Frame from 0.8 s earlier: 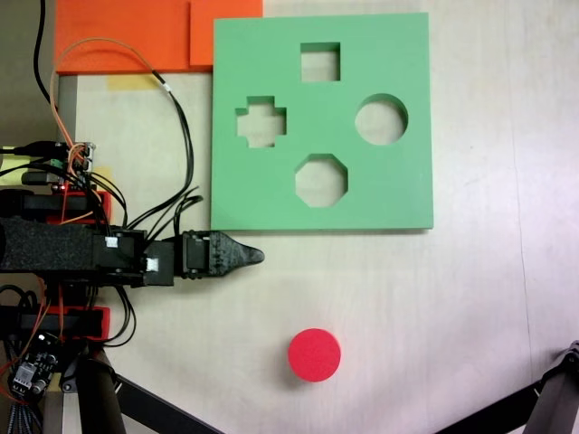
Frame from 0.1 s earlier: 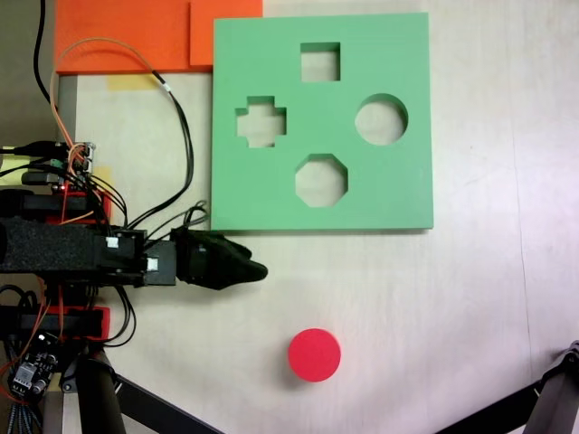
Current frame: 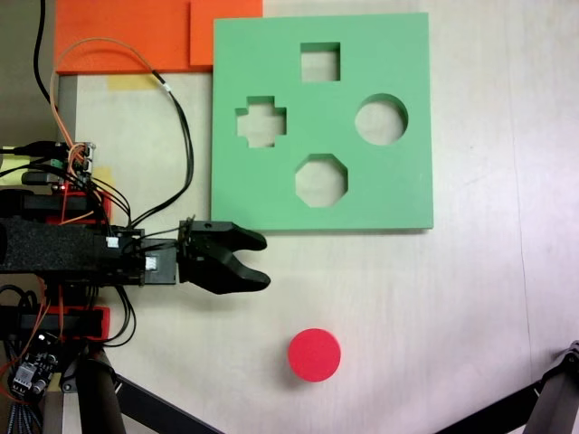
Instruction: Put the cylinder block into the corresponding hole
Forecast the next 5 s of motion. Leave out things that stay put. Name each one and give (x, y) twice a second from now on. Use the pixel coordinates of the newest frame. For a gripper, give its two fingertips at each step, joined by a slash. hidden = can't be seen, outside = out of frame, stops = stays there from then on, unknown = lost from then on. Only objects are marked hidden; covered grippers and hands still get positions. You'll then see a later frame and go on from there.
red cylinder block: (314, 355) (314, 355) (314, 355) (314, 356) (314, 356) (312, 349) (330, 282) (354, 199) (377, 116) (383, 108) (384, 115)
gripper: (271, 280)/(265, 253) (268, 297)/(270, 259) (273, 341)/(284, 285) (293, 386)/(314, 333) (317, 402)/(339, 350) (319, 392)/(337, 348) (355, 285)/(352, 235) (392, 165)/(370, 122) (414, 140)/(391, 100) (418, 130)/(395, 92) (398, 155)/(370, 110)

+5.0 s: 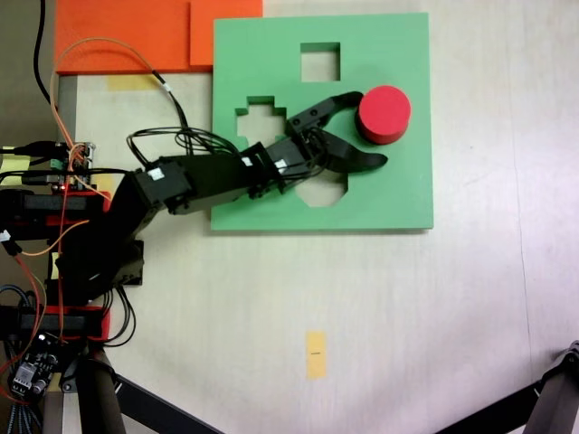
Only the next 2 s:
gripper: (398, 155)/(370, 110) (332, 205)/(306, 179) (278, 255)/(264, 257) (263, 260)/(243, 261) (263, 260)/(243, 261)

